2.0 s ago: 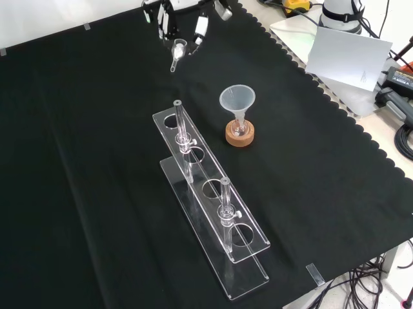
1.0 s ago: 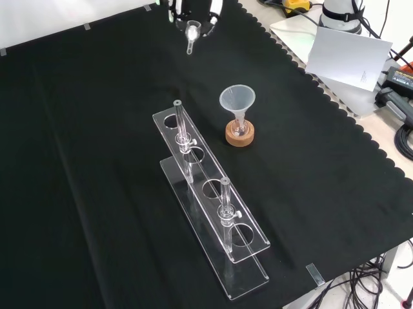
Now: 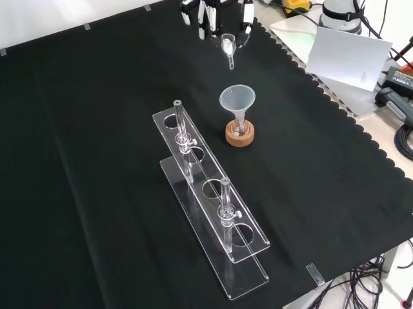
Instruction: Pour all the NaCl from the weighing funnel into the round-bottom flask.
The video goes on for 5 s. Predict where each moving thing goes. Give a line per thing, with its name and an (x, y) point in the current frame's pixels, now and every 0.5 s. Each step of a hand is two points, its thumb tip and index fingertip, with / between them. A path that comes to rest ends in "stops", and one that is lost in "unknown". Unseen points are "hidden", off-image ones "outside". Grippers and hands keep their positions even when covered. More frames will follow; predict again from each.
clear glass weighing funnel: (228, 49) (227, 61) (224, 64) (222, 64) (224, 65) (225, 65) (227, 66) (227, 68) (226, 69) stops
five-fingered robot hand: (240, 45)/(218, 44) (237, 57)/(215, 54) (234, 58)/(211, 56) (233, 57)/(209, 57) (234, 58)/(211, 59) (235, 59)/(212, 61) (236, 59)/(213, 63) (236, 59)/(213, 65) (234, 60)/(212, 67) (232, 60)/(211, 69) (230, 61)/(210, 70)

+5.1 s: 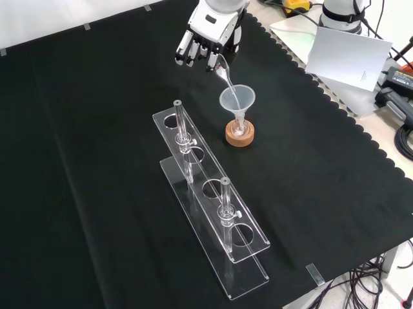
five-fingered robot hand: (230, 61)/(210, 70) (230, 59)/(212, 70) (231, 57)/(215, 69) (229, 57)/(215, 70) (226, 57)/(215, 72) (224, 57)/(215, 74) (223, 57)/(215, 75) (223, 59)/(215, 76) (225, 61)/(218, 79) (223, 60)/(217, 77) (224, 58)/(212, 71)

